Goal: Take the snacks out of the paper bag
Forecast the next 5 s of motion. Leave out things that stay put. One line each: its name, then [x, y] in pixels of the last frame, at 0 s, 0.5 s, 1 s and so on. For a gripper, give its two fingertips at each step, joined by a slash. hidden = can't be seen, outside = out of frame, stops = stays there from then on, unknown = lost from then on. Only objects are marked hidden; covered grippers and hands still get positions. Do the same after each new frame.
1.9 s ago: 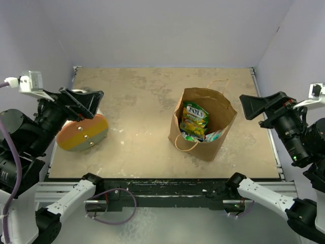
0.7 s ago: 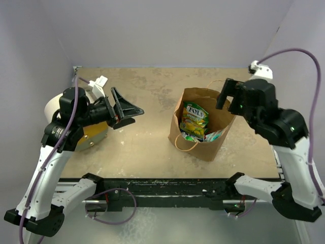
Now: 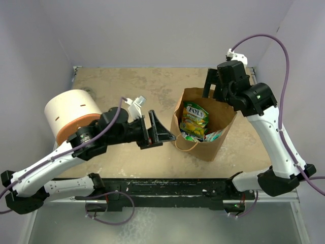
brown paper bag: [202, 124] [202, 124] [202, 124] [193, 121] [157, 116] [144, 117] [142, 117] [142, 117] [140, 115] [135, 100] [145, 101]
green and yellow Fox's candy packet: [194, 119] [194, 119] [194, 119] [187, 117] [157, 111] [145, 112] [144, 112] [144, 112] [143, 109] [145, 94] [153, 100]
green and white Chuba chips bag: [191, 137] [191, 137] [191, 137] [180, 132] [144, 124] [130, 127] [127, 126] [127, 125] [125, 118] [124, 93] [136, 90]
blue and white snack packet: hidden hidden hidden hidden [142, 124] [136, 126] [135, 126] [134, 126] [134, 126] hidden hidden
robot's left gripper: [163, 142]/[175, 137] [179, 146]/[190, 142] [189, 142]/[190, 142] [174, 122]/[174, 122] [144, 102]/[144, 102] [130, 112]/[133, 109] [117, 119]/[125, 111] [118, 116]/[124, 111] [115, 101]/[115, 101] [99, 56]/[99, 56] [134, 60]/[134, 60]
robot's right gripper: [207, 90]/[229, 94] [210, 83]/[230, 87] [215, 83]/[220, 84] [209, 83]/[209, 83] [187, 88]/[188, 88] [181, 89]/[188, 91] [169, 85]/[175, 92] [161, 87]/[164, 92] [162, 86]/[162, 86] [155, 75]/[155, 75] [162, 105]/[163, 105]

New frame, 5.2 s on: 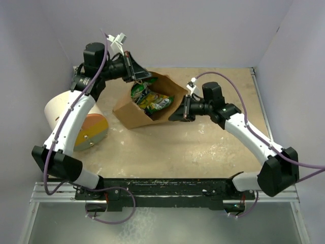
brown paper bag: [150, 101] [156, 117] [156, 121] [155, 118] [154, 121] [153, 118] [152, 114] [151, 110] [151, 106] stops
green and yellow Fox's candy packet: [156, 103] [163, 113] [165, 116] [163, 114] [163, 115] [161, 113] [159, 110] [159, 109] [157, 109] [166, 100] [186, 79]
green and white Chuba chips bag: [141, 89] [150, 105] [155, 108] [153, 105] [154, 107] [154, 103] [151, 100] [148, 98] [144, 96] stops
robot's left gripper: [150, 73]/[150, 73] [164, 93]/[164, 93] [166, 94]/[166, 94] [164, 88]/[164, 88] [164, 91]/[164, 91] [155, 86]/[155, 86] [153, 85]/[153, 85] [152, 87]/[152, 87] [151, 85]/[151, 85] stops
robot's right gripper: [169, 119]/[169, 119] [181, 139]/[188, 141] [187, 129]/[200, 127] [182, 127]/[188, 109] [175, 138]/[172, 125] [170, 136]/[167, 125] [161, 123]/[160, 117] [161, 114]/[161, 114] [163, 106]/[163, 106] [175, 95]/[175, 95] [207, 69]/[207, 69]

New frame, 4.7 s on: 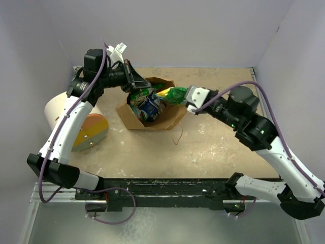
green and yellow Fox's candy packet: [173, 96] [197, 65] [213, 81] hidden hidden [209, 94] [212, 99] stops
green and white Chuba chips bag: [143, 96] [143, 96] [143, 96] [143, 97] [143, 96] [143, 96] [142, 96] [143, 97] [143, 97] [141, 101] [140, 102]
blue and white snack packet: [151, 107] [152, 107] [152, 107] [152, 108] [152, 107] [152, 107] [151, 107] [152, 107] [152, 108] [152, 112] [152, 114]
robot's right gripper: [187, 88]/[187, 88] [215, 62]/[215, 62] [224, 75]/[224, 75] [248, 70]/[248, 70] [210, 89]/[210, 89] [208, 101]/[208, 101] [209, 97]/[217, 94] [197, 96]/[204, 91] [168, 113]/[171, 101] [154, 106]/[156, 94] [153, 100]/[155, 89]

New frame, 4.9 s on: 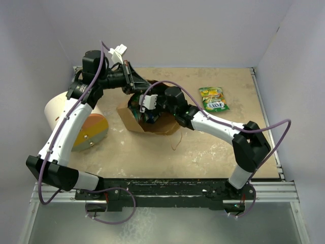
brown paper bag: [150, 108] [151, 111] [150, 111] [150, 112] [149, 115] stops
green and white Chuba chips bag: [140, 102] [140, 102] [140, 102] [140, 103] [142, 107] [144, 106] [152, 101] [186, 84] [219, 87] [203, 107] [206, 124]
teal snack packet: [136, 114] [135, 118] [135, 118] [136, 118] [138, 125] [138, 130] [136, 129] stops
blue and white snack packet: [151, 113] [154, 117] [154, 117] [152, 116] [153, 118] [154, 120] [152, 119] stops
robot's left gripper: [153, 86]/[153, 86] [152, 86]/[152, 86] [151, 86]/[151, 86] [151, 84]/[151, 84] [146, 82]/[146, 82] [143, 81]/[143, 81] [141, 81]/[141, 81] [140, 83]/[140, 83] [139, 87]/[139, 87] stops
robot's right gripper: [154, 101]/[156, 89] [152, 100]/[153, 87] [154, 101]/[155, 89] [151, 97]/[151, 96] [150, 104]/[150, 104] [148, 99]/[148, 99] [153, 83]/[153, 83] [198, 60]/[198, 60] [244, 73]/[244, 73] [217, 103]/[217, 103] [220, 122]/[220, 122]

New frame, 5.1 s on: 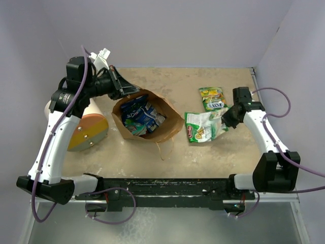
brown paper bag: [147, 115] [147, 115] [145, 119] [143, 121] [146, 119] [150, 117] [153, 121] [152, 121] [146, 115] [143, 119] [144, 122]
green and white Chuba chips bag: [207, 126] [215, 129] stops
blue Burts crisps packet: [134, 107] [135, 106] [136, 108] [136, 110] [137, 108] [141, 106] [145, 108] [145, 107] [140, 104] stops
teal snack packet: [135, 128] [135, 127] [135, 131] [133, 133] hidden hidden [151, 141] [144, 135] [132, 123] stops
blue and white snack packet: [150, 118] [150, 118] [151, 121] [149, 123] [148, 121] [149, 119] [154, 120] [156, 117] [152, 110] [150, 111] [150, 115]
robot's left gripper: [139, 89]/[139, 89] [142, 87]/[142, 87] [143, 85]/[143, 85] [142, 83]/[142, 83] [134, 67]/[134, 67] [147, 81]/[147, 81] [149, 75]/[149, 75] [148, 70]/[148, 70] [150, 56]/[150, 56] [150, 88]/[150, 88] [151, 86]/[151, 86]
robot's right gripper: [223, 123]/[223, 123] [240, 119]/[253, 130] [217, 113]/[230, 121] [222, 129]/[235, 140] [199, 94]/[214, 99] [174, 110]/[185, 94] [156, 126]/[157, 118] [143, 132]/[145, 124] [121, 127]/[124, 118] [144, 137]/[147, 128] [139, 126]/[141, 114]

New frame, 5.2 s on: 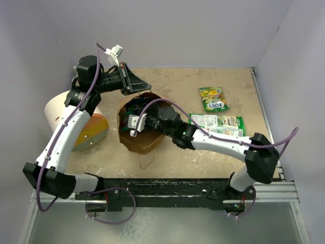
blue Burts crisps packet: [139, 108] [141, 108] [141, 110] [141, 113] [142, 118] [147, 128] [168, 102] [200, 101] [203, 117] [209, 125] [210, 125]
robot's left gripper: [151, 86]/[151, 86] [153, 86]/[153, 86] [154, 88]/[154, 88] [152, 88]/[152, 88] [148, 86]/[148, 86] [144, 86]/[144, 86] [142, 90]/[142, 90] [141, 92]/[141, 92] [141, 94]/[141, 94] [143, 94]/[143, 94] [147, 93]/[147, 93]
robot's right gripper: [136, 116]/[138, 105] [145, 104]/[147, 94] [141, 104]/[141, 95] [140, 109]/[140, 109] [140, 115]/[140, 115] [147, 111]/[147, 111] [188, 83]/[188, 83] [210, 90]/[210, 90] [209, 114]/[209, 114] [221, 119]/[221, 119] [227, 125]/[230, 126]

